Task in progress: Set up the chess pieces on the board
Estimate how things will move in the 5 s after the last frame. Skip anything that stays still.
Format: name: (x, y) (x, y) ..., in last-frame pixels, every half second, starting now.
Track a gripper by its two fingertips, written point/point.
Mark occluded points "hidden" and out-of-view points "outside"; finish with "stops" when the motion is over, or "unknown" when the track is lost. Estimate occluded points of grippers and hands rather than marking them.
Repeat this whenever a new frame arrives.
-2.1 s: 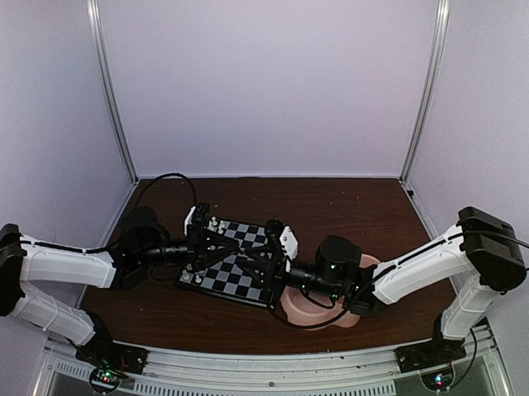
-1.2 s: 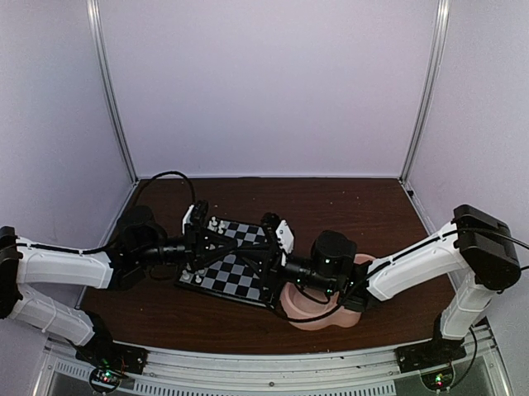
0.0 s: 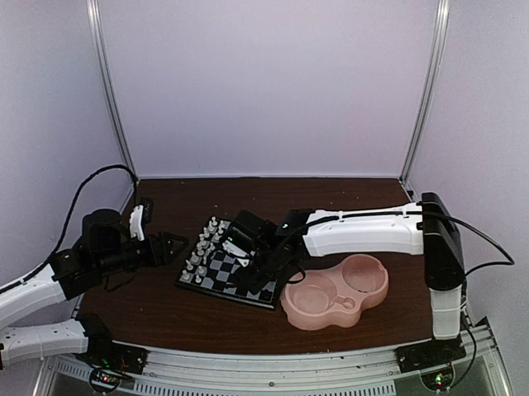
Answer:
left gripper: (188, 239)/(187, 243) (183, 242)/(182, 246) (181, 244)/(179, 247) (180, 244)/(179, 247) (180, 244)/(179, 247) (180, 244)/(179, 247) (180, 244)/(179, 247) (185, 247)/(183, 251) (190, 250)/(189, 254) (202, 252)/(201, 256) (210, 252)/(209, 257)
right gripper: (246, 290)/(252, 293) (249, 293)/(256, 295) (250, 294)/(257, 296) (249, 295)/(256, 296) (249, 295)/(255, 296) (249, 295)/(255, 296) (247, 295)/(254, 297) (243, 276)/(248, 280) (238, 255)/(241, 261) (219, 244)/(221, 249) (214, 242)/(216, 246)

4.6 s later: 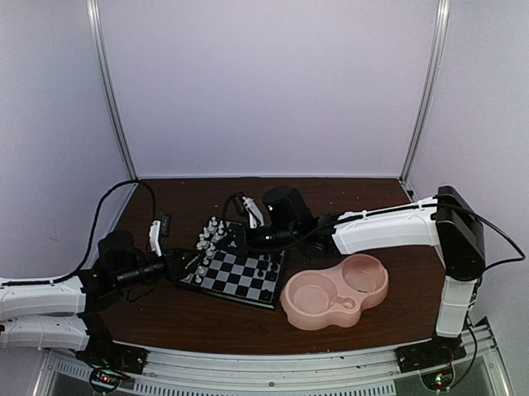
left gripper: (204, 252)/(203, 257) (211, 252)/(210, 257) (216, 250)/(214, 255) (217, 249)/(216, 254) (217, 251)/(215, 256) (224, 260)/(221, 263) (232, 268)/(228, 269) (235, 274)/(231, 274) (229, 277)/(224, 277) (227, 277)/(221, 277) (227, 276)/(219, 276)
right gripper: (217, 243)/(218, 247) (214, 241)/(215, 246) (212, 241)/(214, 246) (212, 242)/(214, 246) (220, 243)/(222, 249) (271, 237)/(271, 243) (319, 232)/(319, 237) (340, 234)/(340, 238) stops

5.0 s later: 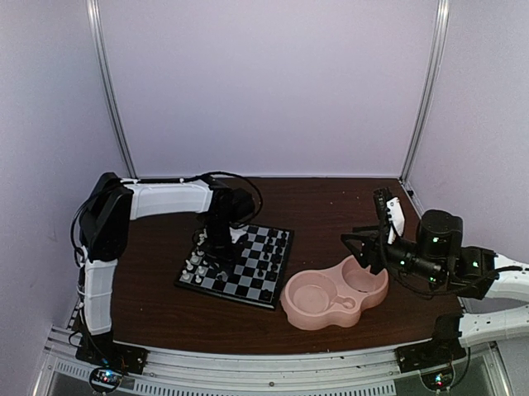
left gripper: (227, 276)/(219, 276) (220, 282)/(213, 283) (213, 288)/(208, 291) (218, 293)/(211, 297) (225, 291)/(217, 295) (222, 294)/(213, 297) (219, 295)/(210, 297) (217, 295)/(208, 296) (216, 291)/(207, 293) (207, 280)/(199, 285) (216, 268)/(210, 273)
right gripper: (341, 235)/(341, 239) (329, 240)/(329, 244) (316, 246)/(316, 250) (318, 241)/(318, 245) (324, 242)/(324, 246) (330, 243)/(330, 247) (333, 243)/(333, 247) (335, 243)/(335, 247) (331, 246)/(331, 250) (296, 264)/(297, 268) (243, 273)/(245, 277)

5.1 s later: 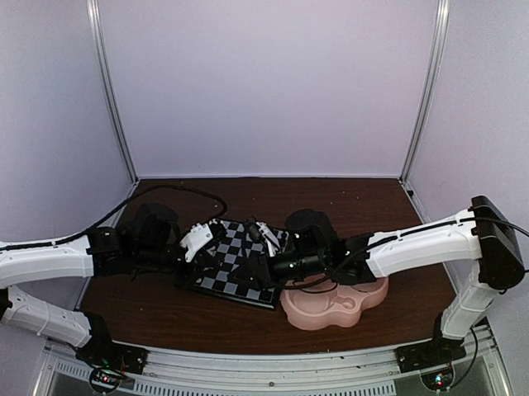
left gripper: (218, 264)/(213, 270) (220, 267)/(215, 273) (220, 269)/(215, 275) (221, 271)/(216, 276) (210, 265)/(205, 272) (189, 253)/(184, 262) (173, 244)/(168, 255) (171, 245)/(166, 256) (172, 246)/(167, 257) (174, 248)/(168, 258) (177, 249)/(171, 259)
right gripper: (228, 276)/(231, 280) (221, 267)/(223, 272) (220, 268)/(222, 273) (219, 269)/(222, 274) (227, 276)/(230, 280) (242, 289)/(247, 294) (252, 299)/(259, 303) (251, 301)/(258, 305) (251, 302)/(257, 306) (251, 303)/(258, 307) (263, 282)/(269, 287)

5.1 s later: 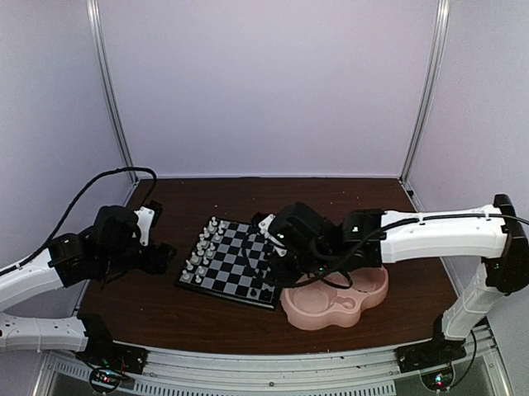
pink double bowl: (334, 292) (334, 292) (334, 292) (332, 292) (333, 291) (336, 290) (339, 289) (342, 289) (340, 287) (337, 284) (334, 281)
left gripper: (177, 249)/(171, 259) (198, 222)/(192, 233) (215, 192)/(209, 203) (222, 179)/(216, 189) (218, 178)/(211, 188) (217, 181)/(211, 189) (222, 184)/(215, 192) (226, 187)/(220, 194) (226, 188)/(220, 195) stops
right gripper: (265, 279)/(271, 284) (348, 279)/(356, 285) (340, 271)/(349, 281) (329, 274)/(338, 284) (327, 284)/(335, 294) (331, 288)/(338, 298) (335, 288)/(342, 297) (340, 288)/(347, 297) (340, 284)/(347, 291) (337, 278)/(346, 284) (335, 272)/(344, 276)

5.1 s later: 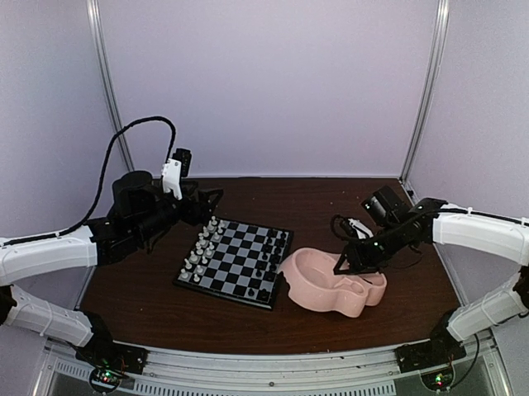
pink double bowl: (333, 280) (339, 280) (344, 280) (343, 288) (342, 295) stops
left gripper: (223, 191)/(217, 197) (225, 192)/(219, 199) (226, 193)/(220, 200) (227, 193)/(221, 200) (229, 194)/(223, 200) (233, 187)/(227, 193) (244, 168)/(237, 174) (252, 157)/(245, 164) (253, 158)/(247, 165) (254, 161)/(248, 168) (255, 164)/(249, 170)
right gripper: (334, 271)/(344, 274) (341, 270)/(351, 273) (347, 270)/(356, 273) (348, 270)/(358, 276) (349, 271)/(359, 278) (360, 279)/(369, 283) (361, 283)/(371, 285) (362, 280)/(372, 282) (362, 282)/(372, 284) (362, 278)/(371, 281) (369, 268)/(374, 274)

